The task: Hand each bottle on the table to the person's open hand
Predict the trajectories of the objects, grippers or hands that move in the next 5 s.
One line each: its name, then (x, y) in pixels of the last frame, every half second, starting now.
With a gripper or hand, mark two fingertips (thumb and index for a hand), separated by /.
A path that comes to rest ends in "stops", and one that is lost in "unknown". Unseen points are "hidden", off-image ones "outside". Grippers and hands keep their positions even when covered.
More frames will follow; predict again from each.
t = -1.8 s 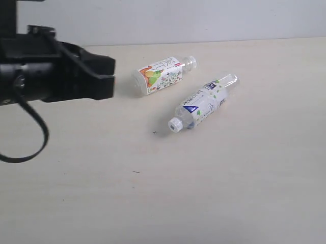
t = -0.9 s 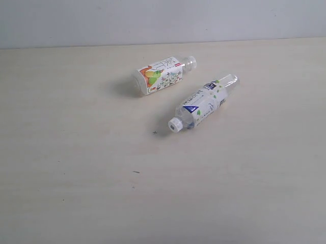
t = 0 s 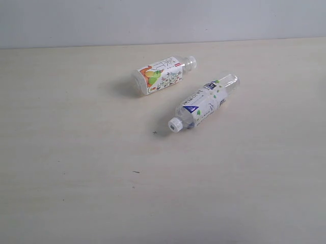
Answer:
clear water bottle with white and blue label: (204, 103) (204, 103) (204, 103) (204, 103) (204, 103) (204, 103) (204, 103) (204, 103) (204, 103) (206, 80) (241, 72)
person's hand: outside (302, 59)/(285, 83) (274, 83)/(257, 99) (256, 98)/(242, 109) (255, 100)/(242, 110) (254, 103)/(240, 111) (254, 105)/(237, 112) (254, 106)/(233, 115) (255, 107)/(230, 116) stops
robot's right gripper: outside outside outside outside outside (185, 47)/(185, 46) (182, 87)/(156, 55) (183, 111)/(154, 85) (178, 120)/(153, 98) (172, 110)/(154, 90) (158, 52)/(169, 23)

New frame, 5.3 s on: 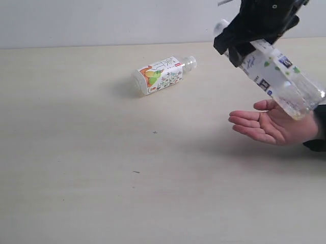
clear water bottle with white and blue label: (275, 73) (286, 110) (292, 130) (290, 126) (285, 123) (286, 121) (286, 121) (287, 123) (317, 105) hidden hidden
person's hand: (254, 106)/(230, 114) (261, 107)/(234, 116) (262, 109)/(239, 119) (261, 108)/(243, 114) (263, 106)/(244, 111) (259, 107)/(245, 111) (258, 108)/(247, 113) (259, 109)/(250, 115) (311, 94)/(290, 98) outside outside
robot's right gripper: (196, 58)/(224, 37) (210, 88)/(244, 74) (228, 101)/(263, 90) (221, 95)/(256, 89) (219, 93)/(254, 86) (217, 91)/(258, 82) (228, 55)/(272, 44) outside outside (315, 90)/(315, 90) (314, 90)/(315, 90)

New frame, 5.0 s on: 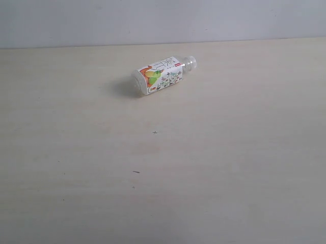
person's hand: outside outside outside (263, 82)/(252, 90) (257, 88)/(238, 96) (255, 92)/(234, 101) (255, 93)/(234, 102) stops
robot's left gripper: outside outside outside outside outside (17, 47)/(17, 47) (31, 66)/(32, 66) (35, 61)/(36, 61) (60, 84)/(60, 84) (100, 73)/(100, 73) (142, 58)/(142, 58)

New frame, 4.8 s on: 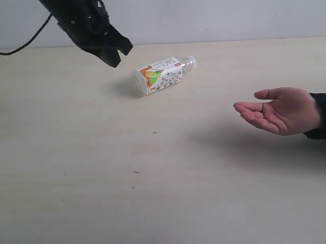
clear tea bottle with fruit label: (164, 75) (164, 75) (164, 75) (164, 75) (164, 75) (163, 75) (160, 75) (151, 52) (183, 55) (221, 77) (245, 93)
robot's left gripper: (121, 62)/(122, 62) (156, 57)/(156, 57) (148, 51)/(159, 60) (145, 50)/(168, 68) (147, 57)/(170, 75) (147, 66)/(168, 83) (147, 71)/(164, 83) (139, 44)/(162, 51) (163, 44)/(192, 50) (209, 65)/(245, 68) (231, 101)/(267, 87)

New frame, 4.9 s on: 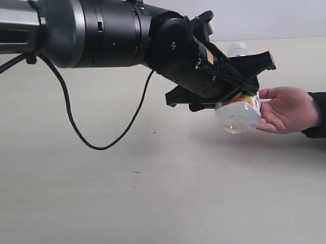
clear tea bottle with fruit label: (238, 94) (271, 89) (270, 98) (270, 102) (272, 101) (277, 102) (282, 98) hidden hidden hidden hidden
person's hand: (256, 94)/(234, 104) (262, 96)/(239, 107) (264, 97)/(242, 109) (265, 97)/(244, 111) (266, 97)/(245, 110) (266, 96)/(245, 108) (269, 86)/(253, 96) outside outside outside outside
robot's left gripper: (223, 103)/(259, 91) (260, 106)/(294, 86) (258, 118)/(290, 98) (258, 118)/(290, 99) (255, 119)/(293, 98) (254, 117)/(299, 96) (237, 94)/(289, 83) (210, 62)/(213, 62) (121, 43)/(121, 43) (12, 47)/(12, 47) outside

